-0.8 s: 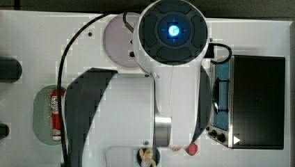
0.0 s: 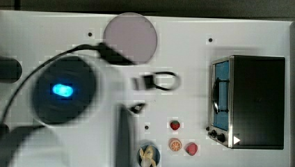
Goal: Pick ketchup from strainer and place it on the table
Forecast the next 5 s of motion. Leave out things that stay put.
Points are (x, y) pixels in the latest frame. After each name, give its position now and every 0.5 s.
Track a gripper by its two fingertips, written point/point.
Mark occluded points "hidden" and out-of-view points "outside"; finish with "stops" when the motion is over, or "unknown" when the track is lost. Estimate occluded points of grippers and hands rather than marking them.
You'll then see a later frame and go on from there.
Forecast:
red ketchup bottle: hidden (59, 114) (59, 114) hidden hidden hidden (65, 108) (62, 95) (60, 83) hidden hidden
gripper: (134, 100)/(107, 82) (68, 105)/(41, 100) (47, 106)/(21, 106) (60, 106)/(37, 106) (69, 115)/(49, 113) (64, 111)/(50, 111) (67, 112)/(53, 111) (61, 103)/(45, 100) (91, 77)/(74, 71) (156, 82)/(143, 73) (171, 99)/(160, 90)

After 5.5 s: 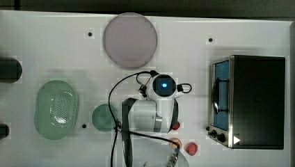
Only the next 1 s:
gripper: (162, 104)/(146, 94) (162, 100)/(145, 89) (174, 77)/(152, 59)

